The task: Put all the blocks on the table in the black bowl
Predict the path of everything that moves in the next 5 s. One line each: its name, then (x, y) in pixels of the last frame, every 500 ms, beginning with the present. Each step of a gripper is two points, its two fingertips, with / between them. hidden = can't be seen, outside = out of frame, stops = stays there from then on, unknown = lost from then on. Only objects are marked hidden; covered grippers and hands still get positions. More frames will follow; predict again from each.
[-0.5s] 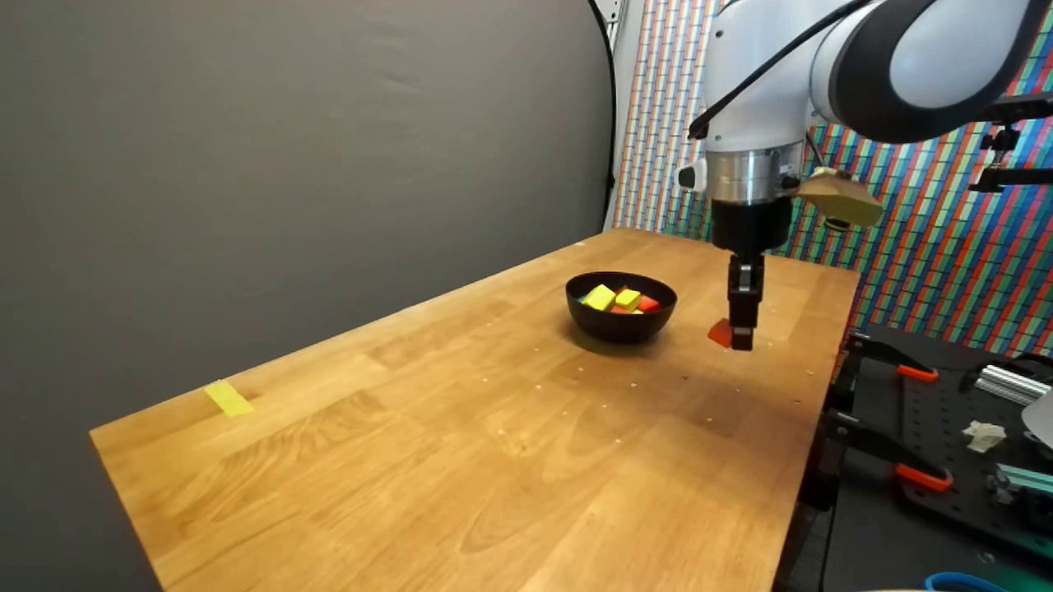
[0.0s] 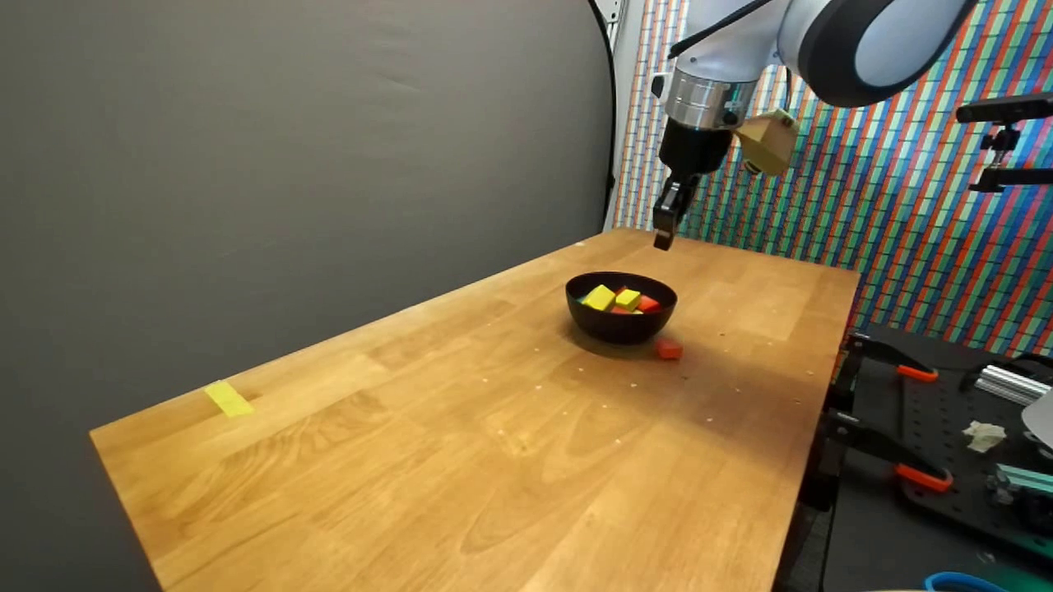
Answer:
red block: (668, 350) (668, 350) (668, 350) (668, 350) (668, 350) (668, 350) (668, 350) (665, 350) (653, 339) (640, 326) (629, 318)
gripper: (661, 245)/(659, 248) (633, 260)/(623, 273) (648, 264)/(628, 288) (694, 294)/(654, 311) (701, 313)/(656, 329) (706, 325)/(671, 349) (686, 333)/(651, 352) (663, 349)/(644, 359) (651, 347)/(639, 354) (629, 306)/(617, 313) (629, 258)/(616, 267)

